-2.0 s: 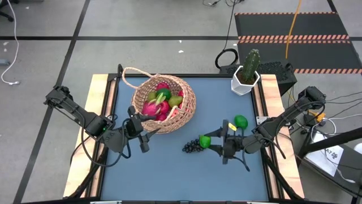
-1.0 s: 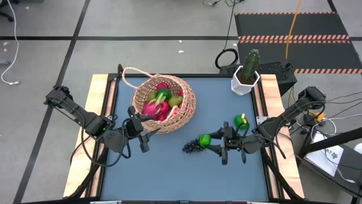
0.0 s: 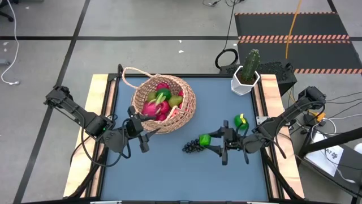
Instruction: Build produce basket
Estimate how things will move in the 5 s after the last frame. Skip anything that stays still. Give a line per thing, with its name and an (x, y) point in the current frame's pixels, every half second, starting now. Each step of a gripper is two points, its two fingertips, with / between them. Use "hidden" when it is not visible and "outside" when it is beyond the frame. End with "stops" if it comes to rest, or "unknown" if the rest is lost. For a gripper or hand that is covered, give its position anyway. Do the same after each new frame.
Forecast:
small green lime: (205, 140) (201, 128) (195, 111) (183, 94) (171, 88) (170, 90) (170, 98) (167, 109) stops
robot's left gripper: (157, 117)/(161, 128) (155, 117)/(159, 127) (155, 117)/(160, 127) (154, 117)/(158, 128) (142, 114)/(147, 125) stops
robot's right gripper: (204, 145)/(205, 136) (200, 134)/(202, 124) (195, 116)/(198, 106) (182, 98)/(185, 88) (168, 93)/(171, 83) (169, 94)/(171, 85) (170, 96)/(172, 87) (170, 96)/(173, 85) (187, 101)/(190, 90) (207, 109)/(213, 98) (225, 116)/(232, 107)

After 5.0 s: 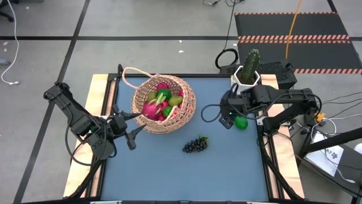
large green lime: (241, 122) (241, 122) (241, 122) (241, 122) (241, 122) (241, 122) (238, 123) (229, 124) (214, 121) (214, 123) (214, 124)
robot's right gripper: (225, 116)/(232, 107) (231, 119)/(239, 110) (241, 120)/(251, 111) (238, 123)/(248, 114) (238, 126)/(248, 117) (237, 126)/(246, 118) (237, 128)/(245, 120) (226, 128)/(234, 122) (210, 126)/(215, 119) (201, 126)/(203, 116) (209, 133)/(208, 120)

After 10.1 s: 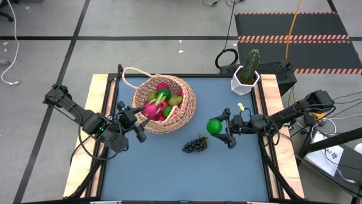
large green lime: (214, 126) (214, 126) (214, 126) (214, 126) (214, 126) (214, 125) (211, 117) (201, 99) (185, 91) (174, 86) (174, 90)
robot's right gripper: (211, 133)/(209, 120) (212, 131)/(209, 123) (212, 131)/(209, 123) (212, 131)/(209, 123) (211, 132)/(209, 121) (211, 132)/(209, 121) (208, 123)/(207, 112) (196, 105)/(199, 94) (176, 95)/(181, 82) (168, 92)/(173, 81) (170, 96)/(174, 84)

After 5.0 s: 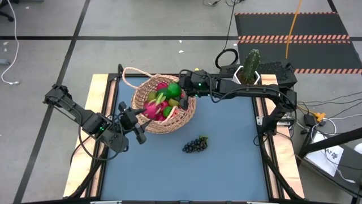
large green lime: (174, 90) (175, 99) (176, 111) stops
robot's left gripper: (147, 110)/(153, 119) (147, 110)/(153, 119) (147, 110)/(153, 119) (147, 110)/(153, 119) (147, 110)/(153, 119) (148, 110)/(154, 119) (150, 111)/(155, 120) (158, 113)/(163, 123) stops
robot's right gripper: (170, 96)/(174, 84) (170, 97)/(174, 85) (171, 96)/(175, 83) (184, 100)/(188, 85) (197, 124)/(198, 108) (202, 147)/(200, 131) (207, 149)/(206, 135) (209, 144)/(209, 132) (209, 144)/(208, 133) (207, 146)/(206, 134) (205, 143)/(204, 135)

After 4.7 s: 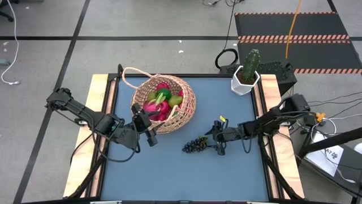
bunch of dark grapes: (196, 145) (195, 145) (198, 145) (200, 143) (203, 143) (205, 146) (207, 150) (208, 146) (210, 143) stops
robot's left gripper: (160, 112)/(165, 122) (160, 112)/(165, 122) (160, 112)/(165, 122) (170, 124)/(174, 135) (175, 126)/(178, 138) (188, 133)/(189, 145) (201, 141)/(199, 152) (208, 140)/(208, 150) (208, 136)/(208, 144) (207, 138)/(207, 139) (207, 139)/(207, 140)
robot's right gripper: (206, 146)/(205, 134) (203, 141)/(203, 137) (201, 137)/(201, 137) (203, 133)/(203, 133) (204, 136)/(204, 136) (207, 135)/(207, 135) (207, 144)/(207, 144) (208, 138)/(208, 138) (208, 135)/(208, 135) (208, 136)/(208, 135) (208, 136)/(209, 130)

